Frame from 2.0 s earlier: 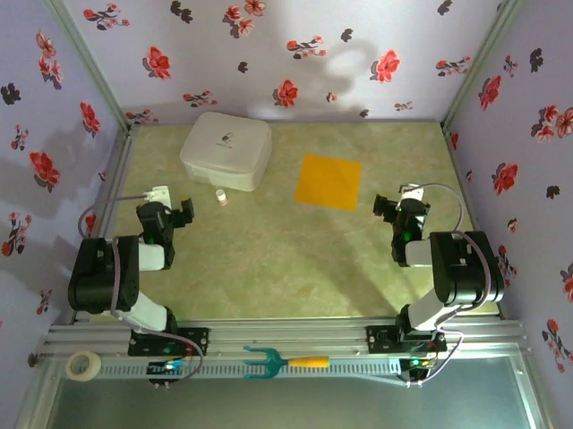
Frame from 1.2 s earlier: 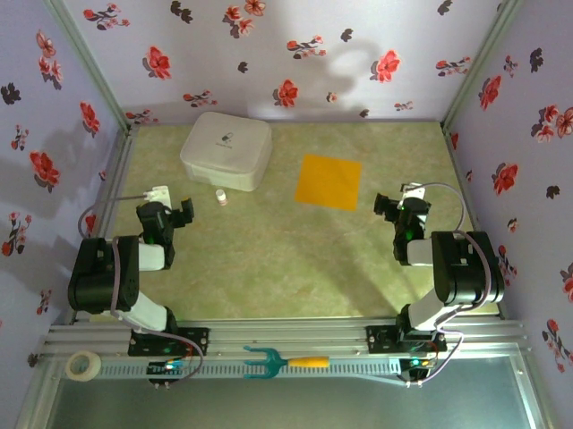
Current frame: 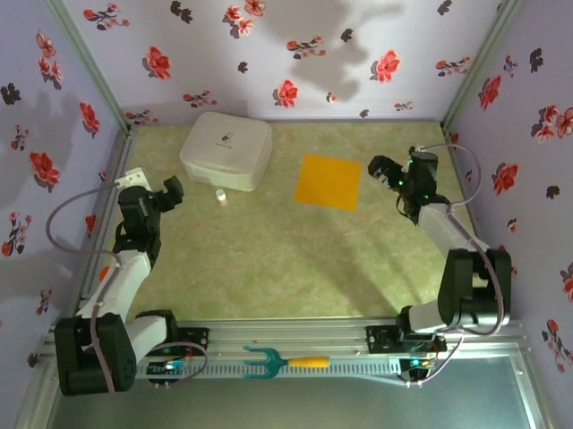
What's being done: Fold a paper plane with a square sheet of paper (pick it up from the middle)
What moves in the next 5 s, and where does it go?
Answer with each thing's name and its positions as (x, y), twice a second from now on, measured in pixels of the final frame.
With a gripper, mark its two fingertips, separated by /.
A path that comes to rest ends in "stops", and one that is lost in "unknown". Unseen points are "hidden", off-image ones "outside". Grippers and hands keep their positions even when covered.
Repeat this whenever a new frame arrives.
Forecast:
orange square paper sheet: (329, 181) (329, 181) (329, 182) (319, 203) (310, 224) (300, 242) (286, 243) stops
robot's left gripper: (138, 190)/(170, 178) (178, 195)/(201, 181) (189, 194)/(211, 180) (197, 203)/(218, 188) (209, 211)/(232, 199) (217, 218)/(237, 209) (243, 220)/(254, 217) (276, 230)/(293, 231) (277, 239)/(298, 243) stops
robot's right gripper: (376, 163)/(400, 177) (341, 162)/(357, 179) (328, 164)/(345, 181) (329, 184)/(347, 199) (323, 221)/(343, 235) (297, 221)/(314, 238) (307, 208)/(326, 228) (341, 214)/(363, 233) (343, 220)/(366, 238) stops

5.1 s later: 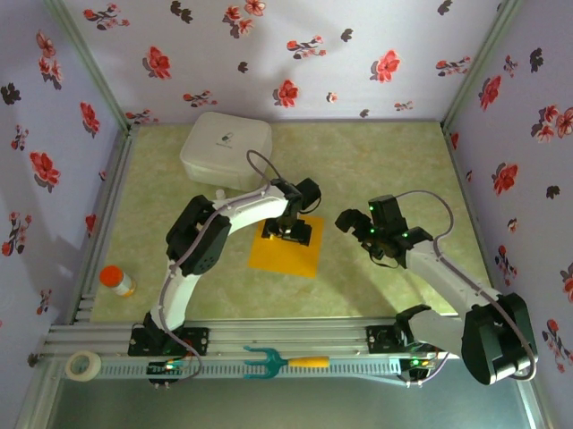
orange square paper sheet: (286, 243) (286, 243) (286, 243) (287, 241) (293, 234) (299, 228) (310, 232) (314, 234) (312, 241) stops
robot's left gripper: (274, 239)/(300, 243) (273, 239)/(300, 244) (274, 240)/(300, 245) (275, 240)/(298, 244) (283, 239)/(294, 241) (294, 225)/(304, 225) (303, 230)/(311, 228) (308, 232)/(315, 229) (304, 241)/(311, 237) (299, 243)/(308, 238) (291, 244)/(305, 239)
robot's right gripper: (342, 223)/(365, 242) (341, 224)/(364, 242) (341, 224)/(364, 243) (341, 224)/(363, 243) (341, 224)/(364, 243) (352, 217)/(375, 238) (349, 214)/(371, 233) (344, 212)/(364, 229) (335, 216)/(354, 233) (329, 220)/(347, 238) (327, 222)/(345, 239)

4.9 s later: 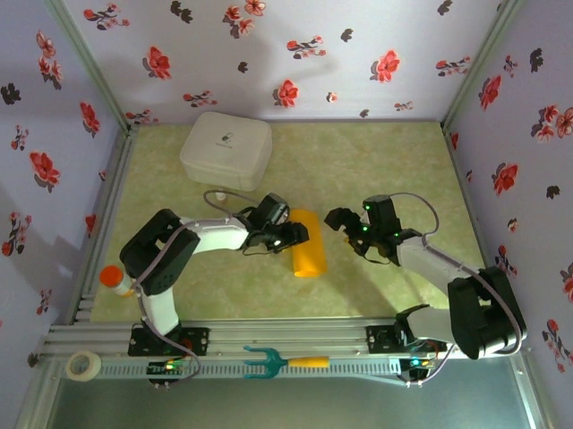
robot's left gripper: (293, 245)/(307, 239) (285, 242)/(300, 238) (282, 241)/(297, 238) (279, 246)/(294, 243) stops

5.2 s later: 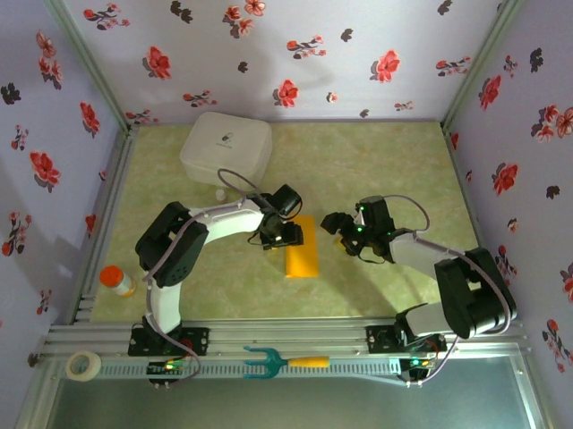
robot's right gripper: (322, 226)/(335, 240) (322, 227)/(335, 241) (322, 227)/(335, 242) (322, 230)/(332, 241) (322, 230)/(332, 241) (322, 230)/(332, 241) (322, 231)/(332, 242) (318, 238)/(319, 239) (310, 240)/(311, 240) (308, 242)/(309, 243) (309, 245)/(309, 245)

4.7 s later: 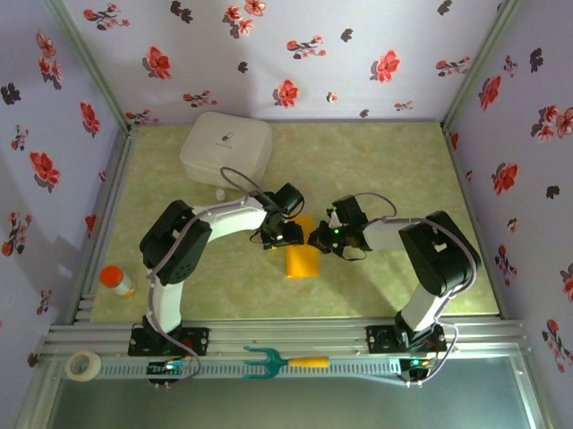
robot's left gripper: (279, 248)/(297, 245) (277, 243)/(296, 240) (299, 226)/(300, 225) (297, 236)/(297, 236) (293, 243)/(293, 243) (292, 236)/(292, 236) (289, 236)/(289, 236) (285, 229)/(285, 228) (286, 224)/(286, 224) (286, 226)/(287, 226) (281, 218)/(281, 218)

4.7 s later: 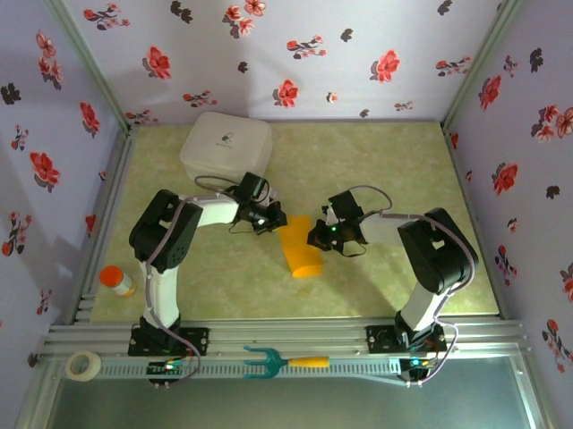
robot's left gripper: (286, 225)/(286, 225) (280, 217)/(280, 217) (278, 210)/(279, 210) (296, 233)/(297, 233) (294, 247)/(295, 247) (291, 253)/(292, 252) (297, 253)/(297, 253) (293, 262)/(294, 262) (299, 263)/(300, 263) (295, 271)/(295, 271) (294, 269)/(295, 269)

